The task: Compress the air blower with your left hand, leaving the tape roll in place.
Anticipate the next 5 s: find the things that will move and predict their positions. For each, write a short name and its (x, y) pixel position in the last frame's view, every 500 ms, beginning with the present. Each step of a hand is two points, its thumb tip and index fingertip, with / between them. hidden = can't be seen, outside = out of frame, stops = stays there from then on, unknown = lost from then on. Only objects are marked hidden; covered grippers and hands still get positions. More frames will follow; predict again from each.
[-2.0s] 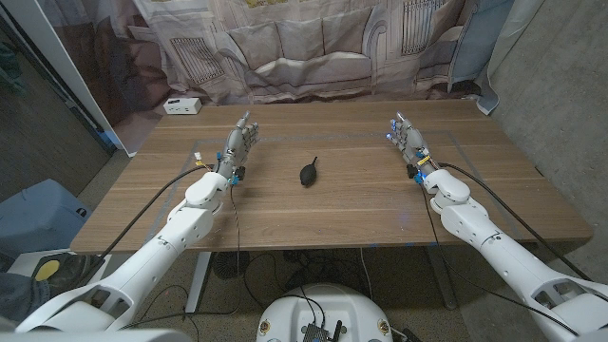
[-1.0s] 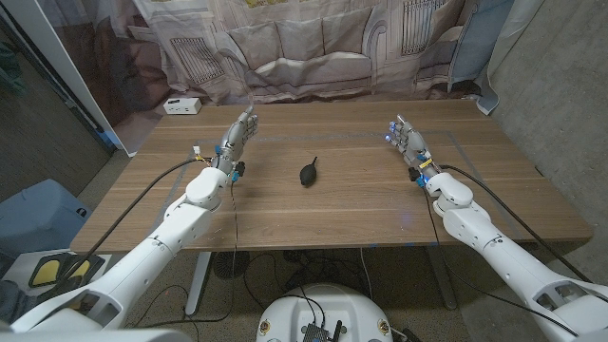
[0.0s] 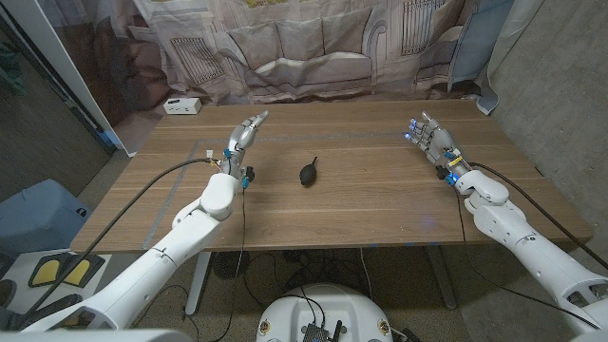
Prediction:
left robot hand: (267, 112)/(258, 116) (275, 115)/(261, 118) (284, 122)/(267, 118) (294, 132)/(274, 122) (302, 140)/(281, 125) (306, 145)/(282, 129) (311, 149)/(284, 133) (314, 153)/(286, 137) (315, 158)/(290, 141) (315, 162)/(294, 145) (317, 167)/(297, 151)
right robot hand: (423, 112)/(412, 120) (435, 114)/(421, 122) (440, 114)/(425, 122) (446, 116)/(430, 124) (451, 118)/(435, 126) (455, 122)/(438, 129) (459, 125)/(442, 132) (463, 128)/(444, 134) (464, 129)/(446, 136) stops

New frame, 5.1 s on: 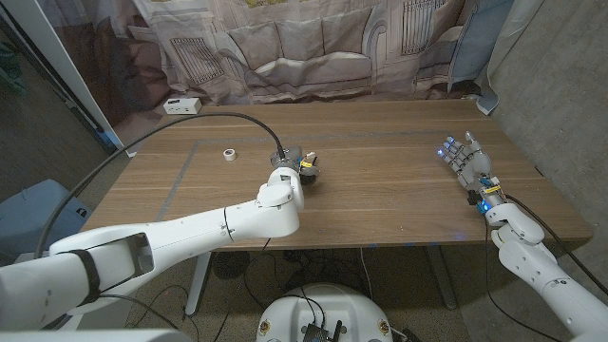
black rubber air blower: (309, 174) (309, 174) (309, 173) (309, 172) (310, 172) (310, 170) (310, 167) (308, 158) (305, 148) (304, 136) (305, 128)
left robot hand: (317, 168)/(298, 152) (316, 172)/(301, 157) (316, 174)/(303, 158) (316, 175)/(304, 160) (315, 177)/(305, 161) (315, 176)/(306, 160) (314, 173)/(305, 158) (309, 165)/(303, 150) (305, 157)/(301, 141) (302, 147)/(299, 130) (304, 139)/(301, 122)

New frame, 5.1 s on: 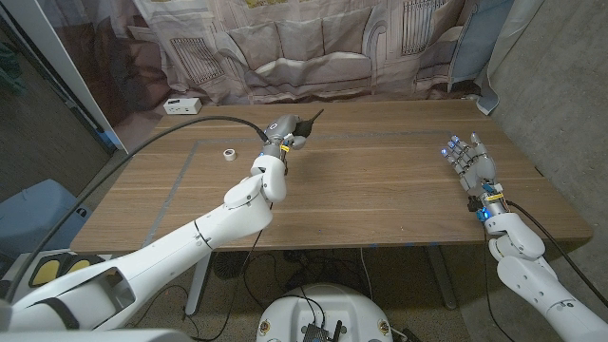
black rubber air blower: (305, 126) (309, 127) (312, 130) stops

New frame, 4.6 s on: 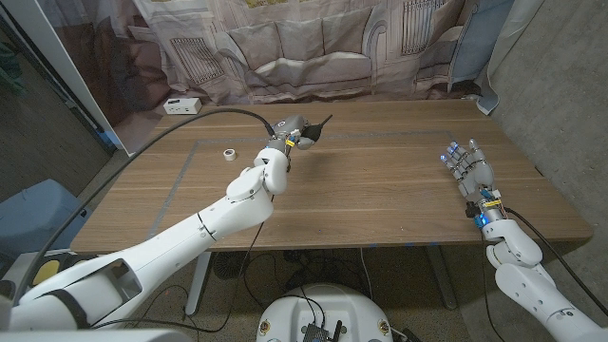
left robot hand: (313, 142)/(308, 123) (311, 140)/(308, 122) (310, 139)/(308, 122) (309, 138)/(308, 122) (309, 138)/(309, 121) (311, 136)/(310, 119) (313, 135)/(311, 117) (314, 134)/(311, 117) (314, 137)/(311, 119) (314, 143)/(312, 125) (314, 151)/(312, 135)

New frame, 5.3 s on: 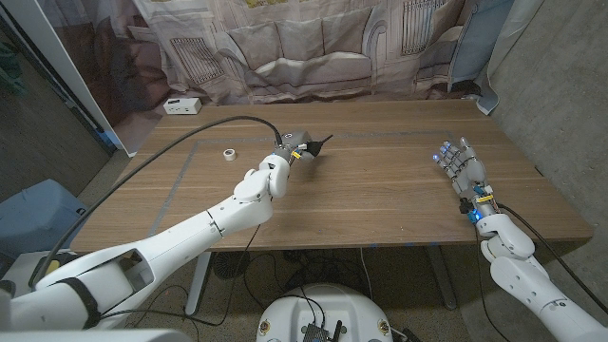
black rubber air blower: (314, 147) (311, 152) (309, 155) (308, 157) stops
left robot hand: (313, 156)/(310, 140) (309, 161)/(306, 144) (307, 165)/(304, 147) (307, 167)/(303, 149) (308, 166)/(304, 148) (308, 166)/(304, 148) (309, 165)/(304, 147) (312, 160)/(303, 142) (313, 150)/(301, 135) (312, 142)/(298, 128) (307, 136)/(294, 123)
right robot hand: (463, 138)/(446, 143) (461, 139)/(445, 144) (460, 139)/(444, 145) (459, 139)/(444, 145) (459, 139)/(444, 144) (459, 138)/(444, 144) (460, 139)/(444, 144) (459, 139)/(443, 145) (457, 138)/(441, 144) (453, 136)/(437, 142) (449, 133)/(432, 138)

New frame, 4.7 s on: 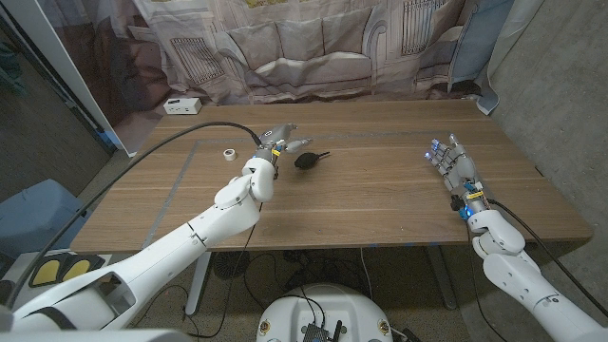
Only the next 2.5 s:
left robot hand: (312, 140)/(296, 126) (304, 133)/(292, 121) (298, 126)/(287, 117) (292, 118)/(281, 113) (286, 113)/(277, 111) (282, 110)/(275, 110)
right robot hand: (451, 135)/(434, 141) (447, 132)/(430, 137) (442, 128)/(425, 131) (435, 125)/(419, 128) (431, 124)/(415, 129) (429, 124)/(413, 129)

